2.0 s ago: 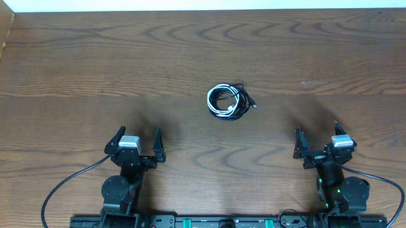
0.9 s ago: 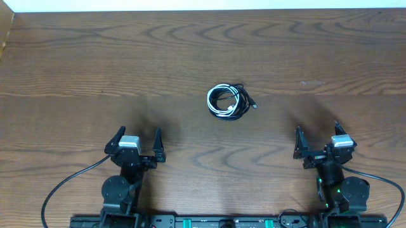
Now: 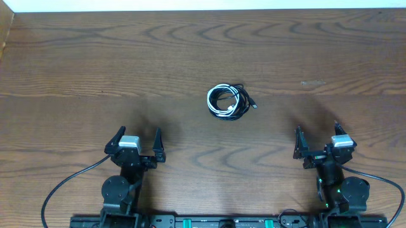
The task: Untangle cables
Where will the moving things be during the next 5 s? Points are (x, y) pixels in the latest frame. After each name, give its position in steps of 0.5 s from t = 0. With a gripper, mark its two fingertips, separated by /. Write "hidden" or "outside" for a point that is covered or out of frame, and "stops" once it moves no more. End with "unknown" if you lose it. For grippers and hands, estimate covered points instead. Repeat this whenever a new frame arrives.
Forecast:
robot's left gripper: (125, 127)/(158, 130) (125, 127)/(158, 130) (125, 127)/(158, 130) (137, 125)/(165, 129) (125, 117)/(160, 137) (138, 125)/(174, 128) (157, 146)/(189, 141) (149, 147)/(183, 138) (142, 120)/(176, 111) (148, 139)/(182, 130) (154, 139)/(189, 135)

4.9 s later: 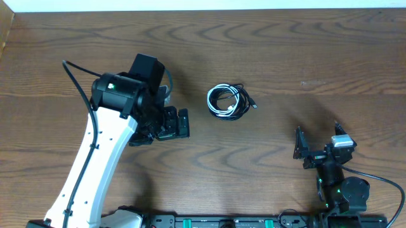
white cable: (223, 100) (223, 100) (223, 100) (223, 100) (223, 100) (223, 100) (223, 100) (223, 100) (225, 94) (231, 74) (238, 62)
long coiled black cable: (229, 103) (229, 103) (229, 103) (229, 103) (229, 103) (229, 103) (229, 103) (229, 103) (228, 100) (226, 91) (224, 84)
short black cable: (235, 99) (235, 99) (235, 99) (235, 99) (235, 99) (235, 99) (235, 99) (235, 99) (236, 91) (241, 66) (244, 48)
robot's left gripper: (154, 138)/(188, 133) (162, 145)/(197, 143) (165, 133)/(200, 131) (162, 132)/(197, 131) (150, 129)/(184, 120) (128, 130)/(159, 113) stops
robot's right gripper: (299, 129)/(334, 124) (299, 128)/(334, 124) (285, 134)/(312, 122) (295, 148)/(327, 121) (292, 124)/(325, 109) (260, 124)/(286, 116) (237, 89)/(262, 92) (225, 88)/(244, 101) (221, 92)/(229, 97) (219, 74)/(219, 74) (244, 27)/(244, 27)

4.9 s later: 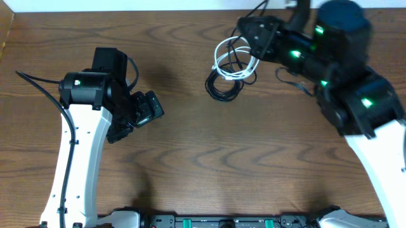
white cable: (235, 59) (247, 73) (243, 96) (237, 73) (237, 70) (238, 70) (238, 70) hidden hidden hidden hidden
short black cable: (244, 46) (244, 56) (240, 63) (239, 49) (257, 76) (272, 108) (277, 127) stops
robot's right gripper: (243, 22)/(243, 22) (232, 26)/(232, 26) (238, 49)/(238, 49) (246, 1)/(246, 1) (272, 63)/(272, 63) (317, 63)/(339, 72) (243, 63)/(276, 62) (223, 83)/(239, 78) (223, 81)/(236, 76) (226, 80)/(236, 76) (231, 70)/(231, 70)

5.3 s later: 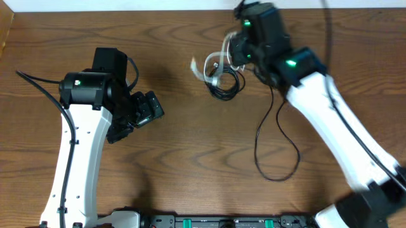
white cable: (219, 62) (255, 47) (201, 53) (259, 67) (259, 86) (283, 110) (283, 110) (283, 110) (283, 110) (285, 95) (304, 35)
short black cable: (275, 127) (266, 124) (249, 121) (262, 127) (261, 131) (267, 135) (265, 135) (265, 135) (265, 135) (266, 129) (271, 104)
robot's right gripper: (240, 35)/(240, 35) (261, 30)/(261, 30) (229, 36)/(229, 36) (243, 25)/(243, 25) (279, 42)/(280, 43) (253, 52)/(264, 54) (270, 74)/(303, 78) (273, 98)/(295, 97) (273, 118)/(281, 117) (276, 78)/(276, 78) (317, 32)/(317, 32)

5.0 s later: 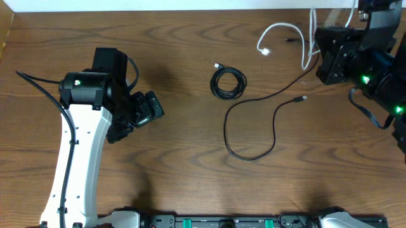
white cable: (304, 35) (290, 84) (203, 75) (200, 103) (195, 111) stops
robot's left gripper: (128, 130)/(159, 113) (128, 130)/(159, 113) (128, 130)/(159, 113) (128, 130)/(159, 113) (128, 130)/(159, 113) (128, 130)/(159, 113) (128, 130)/(159, 113) (128, 130)/(159, 113) (128, 129)/(160, 112) (156, 140)/(189, 130) (190, 135)/(222, 131)
robot's right gripper: (317, 32)/(317, 32) (273, 38)/(273, 38) (189, 52)/(191, 52) (179, 79)/(204, 78) (180, 88)/(208, 83) (271, 67)/(304, 75) (252, 99)/(282, 99) (284, 85)/(318, 89) (316, 81)/(350, 93) stops

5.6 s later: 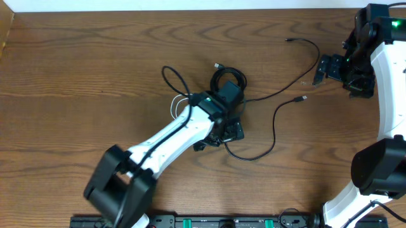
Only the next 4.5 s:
short black cable: (271, 104) (271, 104) (271, 104) (271, 103) (235, 100) (160, 111) (118, 132) (98, 74) (91, 48) (96, 78)
robot's left gripper: (206, 144)/(236, 137) (221, 143)/(241, 140) (223, 144)/(234, 142) (225, 146)/(226, 146) (229, 104)/(230, 104) (144, 96)/(146, 96) (55, 132)/(56, 131) outside (70, 42)/(83, 30) (57, 106)/(70, 91)

